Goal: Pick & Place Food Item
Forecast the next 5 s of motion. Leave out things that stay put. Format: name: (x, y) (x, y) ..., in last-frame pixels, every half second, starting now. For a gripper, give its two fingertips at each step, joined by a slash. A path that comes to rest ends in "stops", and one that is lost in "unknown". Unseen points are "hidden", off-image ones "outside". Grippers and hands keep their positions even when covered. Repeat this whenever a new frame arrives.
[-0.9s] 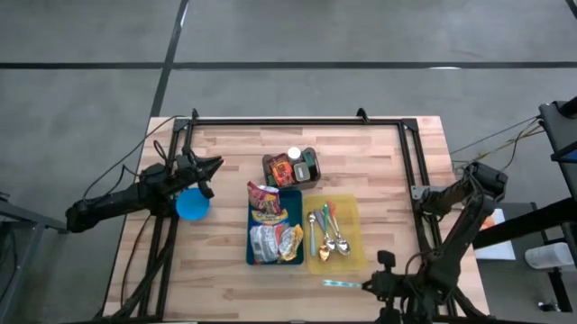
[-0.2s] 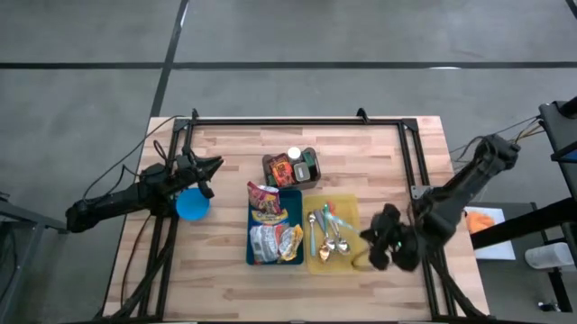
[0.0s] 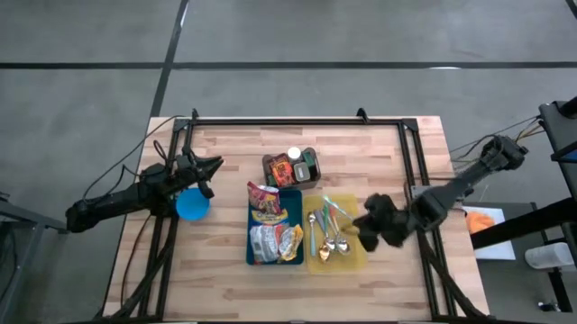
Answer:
spoon with light blue patterned handle: (343, 213) (336, 212) (334, 218) stops
robot's right gripper: (354, 223)/(354, 222) (346, 223)/(347, 223) (340, 229)/(341, 229) (338, 228)/(339, 228) (335, 229)/(340, 227) (336, 220)/(340, 217) (337, 195)/(340, 191) (348, 188)/(349, 182) (376, 203)/(374, 196) (376, 207)/(375, 201) (373, 213)/(371, 207)

